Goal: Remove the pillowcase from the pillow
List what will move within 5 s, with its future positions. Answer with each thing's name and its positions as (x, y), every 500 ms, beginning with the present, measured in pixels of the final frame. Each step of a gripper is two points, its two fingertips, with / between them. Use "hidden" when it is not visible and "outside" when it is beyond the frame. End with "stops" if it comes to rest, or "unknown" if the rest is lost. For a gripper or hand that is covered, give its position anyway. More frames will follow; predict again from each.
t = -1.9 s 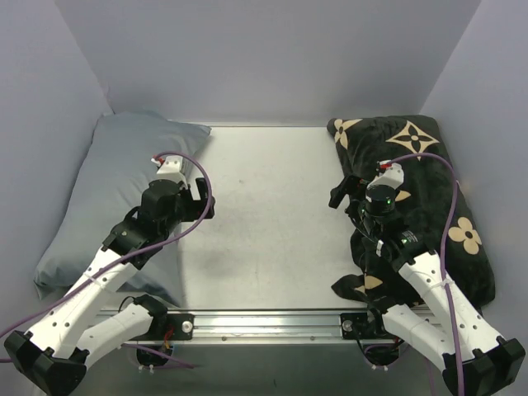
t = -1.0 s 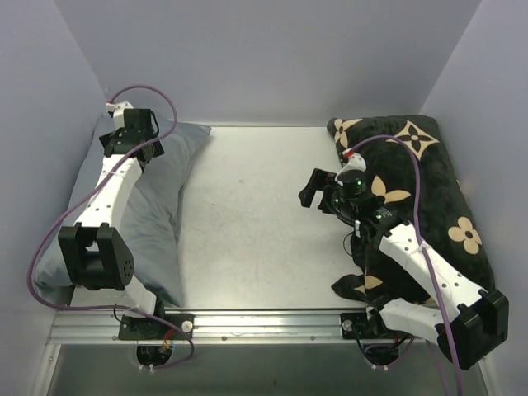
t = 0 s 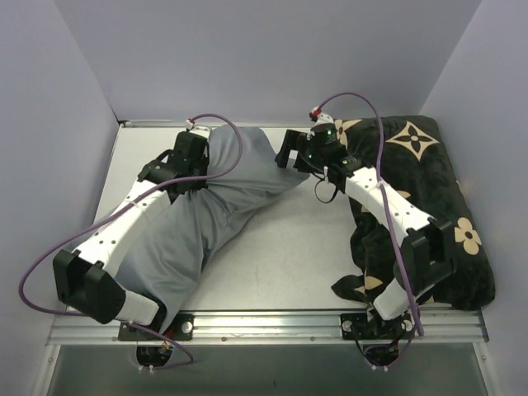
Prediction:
grey-blue pillowcase: (195, 216) (190, 205) (189, 191) (198, 180) (195, 185) (193, 188) stops
robot's left gripper: (198, 179)/(198, 179) (196, 186)/(196, 186) (202, 162)/(202, 162) (196, 177)/(209, 179) (237, 157)/(264, 165) (283, 171)/(303, 187) (286, 175)/(305, 191) (289, 181)/(296, 187) (287, 179)/(287, 179) (248, 170)/(248, 170) (227, 195)/(227, 195)
robot's right gripper: (276, 160)/(304, 164) (264, 174)/(282, 179) (261, 196)/(265, 196) (259, 227)/(279, 226) (310, 197)/(331, 205) (328, 207)/(344, 219) (341, 202)/(357, 218) (342, 204)/(358, 220) (338, 207)/(355, 223) (302, 200)/(322, 210) (268, 185)/(287, 191)

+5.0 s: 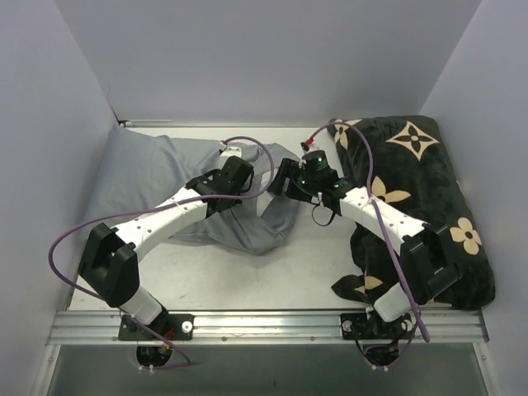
grey-blue pillowcase: (193, 190) (200, 182) (202, 178) (204, 177) (205, 177) (204, 178) (210, 176) (215, 173) (216, 172) (215, 170) (221, 167)
white pillow: (195, 190) (200, 182) (202, 178) (204, 177) (205, 177) (204, 177) (209, 175) (214, 172) (215, 172) (215, 170) (221, 167)
robot's left gripper: (227, 195)/(227, 195) (235, 194)/(235, 194) (242, 191)/(242, 191) (244, 192)/(244, 192) (245, 193)/(245, 193) (246, 194)/(246, 194) (243, 189)/(260, 191) (248, 185)/(273, 193) (242, 217)/(262, 224) (233, 221)/(233, 221) (255, 237)/(255, 237)
robot's right gripper: (269, 188)/(288, 193) (308, 228)/(311, 229) (285, 226)/(302, 230) (304, 218)/(324, 224) (282, 205)/(303, 214) (269, 207)/(283, 216) (273, 203)/(278, 204) (269, 184)/(274, 185) (267, 183)/(272, 183) (273, 179)/(278, 180) (284, 168)/(289, 169)

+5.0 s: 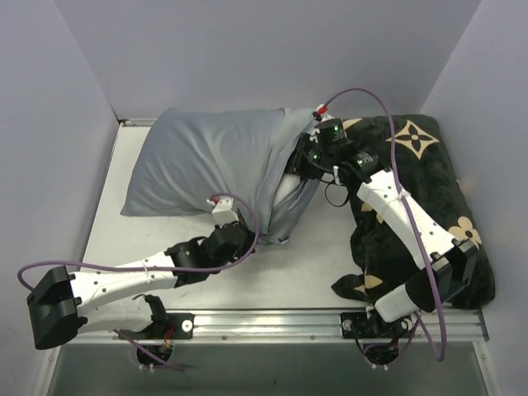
grey-blue pillowcase: (221, 167) (221, 172) (216, 165) (214, 164) (215, 165) (215, 167) (214, 166) (213, 164) (213, 164) (211, 163) (208, 163)
white pillow: (221, 167) (221, 171) hidden hidden hidden (215, 167) (214, 166) stops
robot's left gripper: (256, 238)/(256, 238) (268, 250)/(268, 250) (255, 248)/(273, 253) (254, 200)/(281, 202) (223, 189)/(223, 189) (231, 216)/(241, 216) (232, 214)/(245, 215) (247, 198)/(266, 204) (256, 205)/(266, 209) (272, 226)/(275, 228) (246, 225)/(246, 225)
robot's right gripper: (284, 168)/(289, 169) (282, 175)/(288, 176) (275, 155)/(281, 156) (272, 163)/(278, 164) (272, 166)/(278, 167) (271, 168)/(276, 169) (265, 165)/(270, 166) stops

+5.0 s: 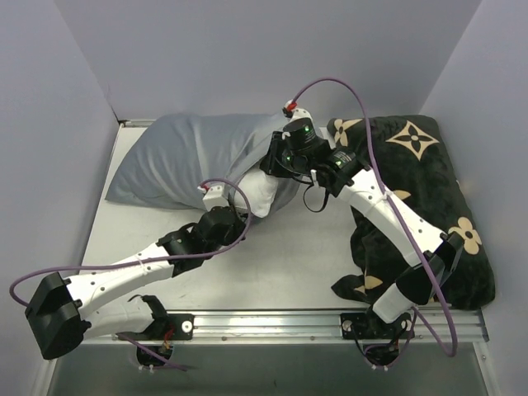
grey-blue pillowcase: (208, 163) (227, 165) (235, 173) (221, 169) (217, 166) (217, 166) (217, 166) (219, 166) stops
white pillow: (210, 165) (228, 169) (230, 173) (217, 165) (213, 160) (213, 160) (213, 160) (215, 161) (218, 162) stops
robot's left gripper: (244, 225)/(244, 225) (222, 202)/(222, 202) (187, 208)/(203, 197) (156, 202)/(180, 187) (167, 216)/(190, 203) (187, 213)/(207, 200) (188, 205)/(207, 192) (190, 200)/(207, 186) (206, 195)/(206, 195) (212, 191)/(213, 191) (214, 189)/(215, 189)
robot's right gripper: (262, 165)/(268, 166) (278, 196)/(283, 197) (237, 227)/(242, 226) (213, 204)/(217, 206) (205, 190)/(209, 192) (205, 190)/(209, 192) (206, 190)/(209, 192) (209, 194)/(213, 195) (220, 199)/(238, 201) (262, 220)/(290, 215) (266, 222)/(290, 217)

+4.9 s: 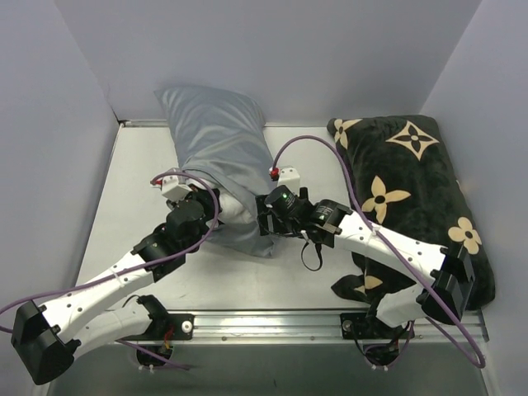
grey-blue pillowcase: (223, 167) (223, 167) (226, 166) (227, 166) (230, 163) (235, 163) (240, 159) (236, 164) (234, 166) (233, 166) (224, 162)
white pillow: (221, 164) (221, 164) (224, 165) (226, 165) (230, 164) (236, 164) (243, 163) (239, 165) (236, 167) (236, 167) (230, 167)
robot's left gripper: (214, 189)/(215, 189) (215, 187)/(216, 187) (215, 188)/(216, 188) (216, 183)/(216, 183) (224, 176)/(225, 175) (236, 175)/(236, 174) (237, 160)/(237, 160) (223, 160)/(223, 159) (224, 161)/(225, 160) (226, 161)/(226, 161) (221, 167)/(222, 166)
robot's right gripper: (263, 223)/(291, 217) (259, 230)/(288, 222) (288, 213)/(295, 213) (297, 233)/(300, 233) (291, 219)/(306, 222) (285, 223)/(306, 226) (299, 258)/(306, 259) (290, 229)/(301, 234) (308, 226)/(318, 231) (307, 220)/(325, 227) (302, 199)/(308, 204)

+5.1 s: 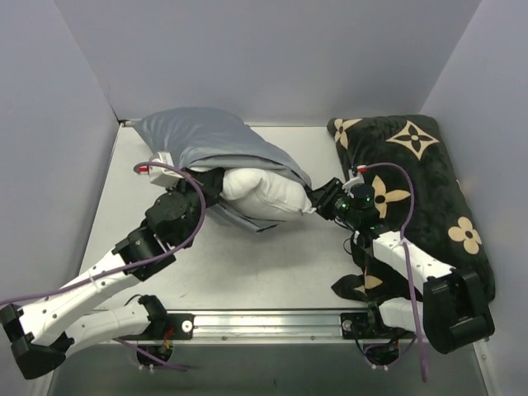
grey-blue pillowcase: (223, 162) (217, 166) (227, 175) (225, 174) (226, 171) (228, 166) (233, 162) (235, 164) (238, 165) (250, 165) (261, 165)
white pillow: (229, 167) (226, 178) (233, 192) (231, 193) (232, 195) (236, 198) (235, 200) (225, 204) (218, 202) (220, 190) (221, 180)
robot's left gripper: (219, 168)/(220, 168) (220, 204)/(221, 204) (228, 248)/(228, 248) (224, 251)/(224, 250) (221, 252)/(221, 251) (224, 249)/(225, 249) (219, 236)/(219, 236) (163, 233)/(164, 232) (176, 222)/(176, 222) (148, 189)/(149, 188) (134, 201)/(153, 184)
robot's right gripper: (301, 196)/(306, 201) (284, 172)/(287, 175) (267, 186)/(286, 184) (233, 232)/(245, 204) (217, 227)/(222, 214) (214, 187)/(217, 185) (235, 169)/(238, 168) (243, 158)/(246, 158) (246, 156)/(249, 156) (255, 150)/(258, 150) (253, 149)/(257, 148)

